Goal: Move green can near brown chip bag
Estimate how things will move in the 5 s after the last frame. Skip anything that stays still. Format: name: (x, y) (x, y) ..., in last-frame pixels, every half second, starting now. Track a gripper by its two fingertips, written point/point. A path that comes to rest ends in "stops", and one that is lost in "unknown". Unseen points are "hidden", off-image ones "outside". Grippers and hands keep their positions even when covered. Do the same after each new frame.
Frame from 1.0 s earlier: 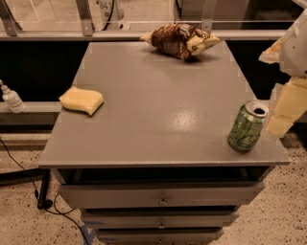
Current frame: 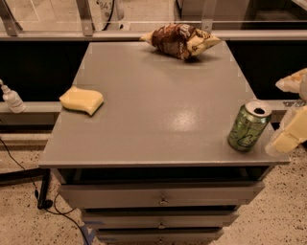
green can: (249, 126) (249, 126) (249, 126) (249, 126) (249, 126) (251, 123) (256, 113) (262, 103) (263, 100) (256, 84) (247, 64)
robot gripper: (268, 151)/(277, 85) (271, 153)/(290, 100) (265, 147)/(289, 105) (256, 141)/(284, 104) (242, 138)/(269, 103) (234, 133)/(257, 101) (239, 118)/(259, 93) (244, 104)/(261, 85) (246, 100)/(262, 83) (240, 84)/(256, 68) (232, 63)/(247, 49)

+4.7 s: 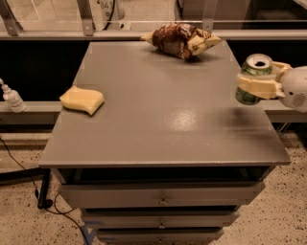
green can: (254, 79) (243, 56) (232, 46) (221, 43) (216, 44) (214, 46) (212, 49) (211, 50) stops
robot gripper: (238, 79)/(254, 64) (229, 55)/(244, 42) (219, 45)/(232, 33) (207, 42)/(220, 30) (201, 43)/(214, 31) (199, 46)/(212, 34) (197, 49)/(211, 37) (193, 58)/(215, 35) (200, 62)/(230, 38) (213, 63)/(251, 42) (231, 64)/(272, 43)

